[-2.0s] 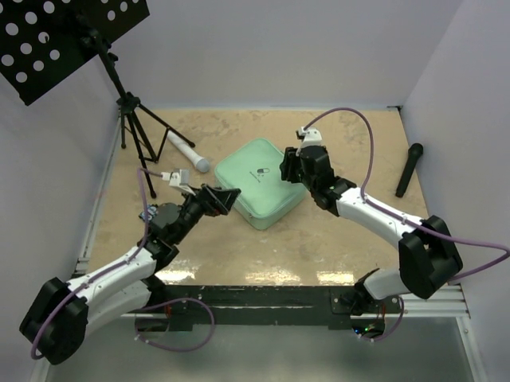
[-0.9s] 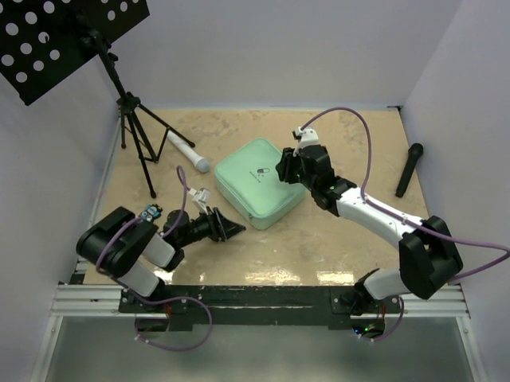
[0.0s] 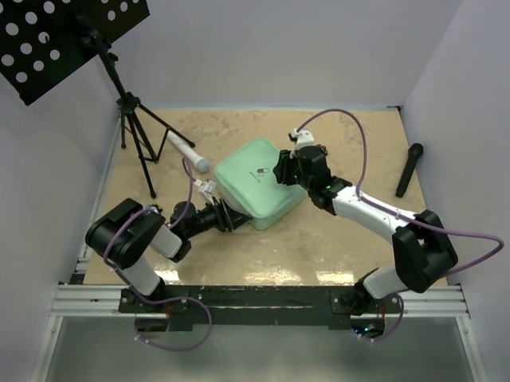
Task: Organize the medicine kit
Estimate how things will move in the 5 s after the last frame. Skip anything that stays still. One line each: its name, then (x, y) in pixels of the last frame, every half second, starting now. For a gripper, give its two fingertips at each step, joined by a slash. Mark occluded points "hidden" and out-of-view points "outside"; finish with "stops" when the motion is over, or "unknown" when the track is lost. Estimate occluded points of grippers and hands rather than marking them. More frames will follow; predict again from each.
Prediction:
robot's left gripper: (244, 215)/(252, 217) (252, 213)/(257, 216) (255, 217)/(260, 219) (254, 215)/(261, 218) (256, 216)/(262, 218) (259, 218)/(263, 220) (260, 219)/(263, 221) (259, 217)/(263, 220) (257, 215)/(262, 218) stops

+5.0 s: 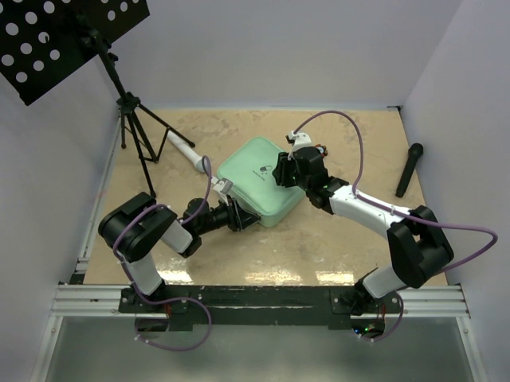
robot's right gripper: (274, 172)/(281, 171) (274, 172)/(281, 171) (274, 172)/(281, 171) (274, 172)/(281, 171) (274, 172)/(281, 171) (276, 186)/(284, 184) (264, 202)/(273, 198) (261, 205)/(271, 200) (258, 204)/(263, 201) (254, 204)/(259, 202) (253, 204)/(258, 202)

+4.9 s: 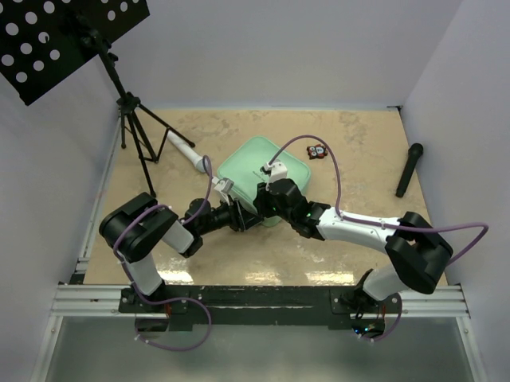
robot's left gripper: (258, 215)/(264, 218) (259, 215)/(264, 217) (262, 216)/(266, 218) (267, 218)/(268, 219) (263, 218)/(267, 221) (257, 215)/(264, 219) (253, 215)/(256, 216) (242, 214)/(248, 215) (241, 212)/(249, 212) (237, 210)/(245, 209) (231, 196)/(239, 196)
robot's right gripper: (253, 204)/(258, 202) (251, 204)/(256, 202) (251, 204)/(256, 203) (251, 204)/(256, 203) (254, 205)/(262, 203) (274, 204)/(285, 203) (312, 145)/(321, 148) (306, 148)/(313, 150) (292, 157)/(299, 158) (272, 180)/(280, 180) (298, 151)/(308, 154)

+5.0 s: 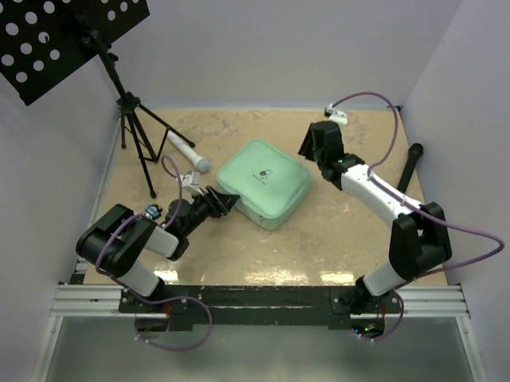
robot's left gripper: (231, 195)/(239, 195) (232, 188)/(241, 188) (232, 181)/(241, 181) (230, 162)/(238, 162) (225, 176)/(233, 175) (229, 181)/(236, 179) (215, 165)/(226, 165) (219, 187)/(235, 191) (231, 203)/(243, 209) (236, 204)/(246, 209) (239, 205)/(249, 211)
robot's right gripper: (302, 145)/(312, 148) (297, 157)/(306, 159) (284, 168)/(293, 169) (297, 147)/(309, 150) (291, 160)/(312, 165) (287, 175)/(307, 180) (294, 166)/(314, 169) (268, 176)/(283, 174) (265, 181)/(280, 178) stops

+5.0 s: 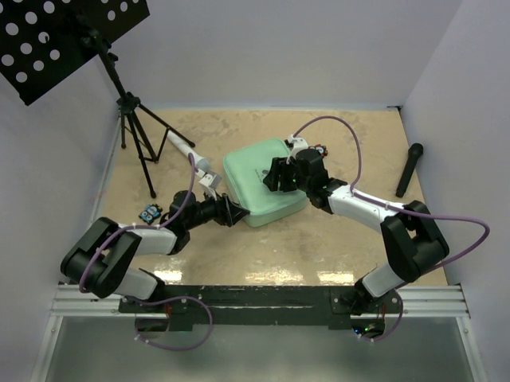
robot's left gripper: (239, 205)/(249, 211) (244, 208)/(249, 211) (245, 210)/(249, 212) (245, 214)/(250, 217) (247, 212)/(250, 214) (248, 213)/(249, 214) (245, 212)/(250, 214) (246, 212)/(251, 214) (247, 222)/(254, 224) (248, 222)/(256, 223) (247, 214)/(256, 215)

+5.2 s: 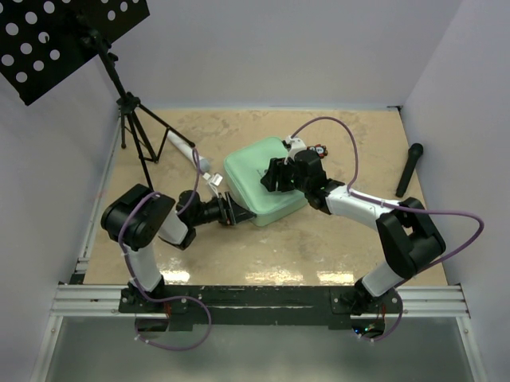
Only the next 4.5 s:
robot's left gripper: (248, 213)/(256, 214) (253, 212)/(258, 213) (258, 210)/(261, 211) (260, 211)/(264, 212) (262, 213)/(265, 215) (261, 212)/(265, 216) (262, 212)/(267, 217) (264, 213)/(268, 218) (268, 215)/(272, 220) (268, 214)/(271, 217)

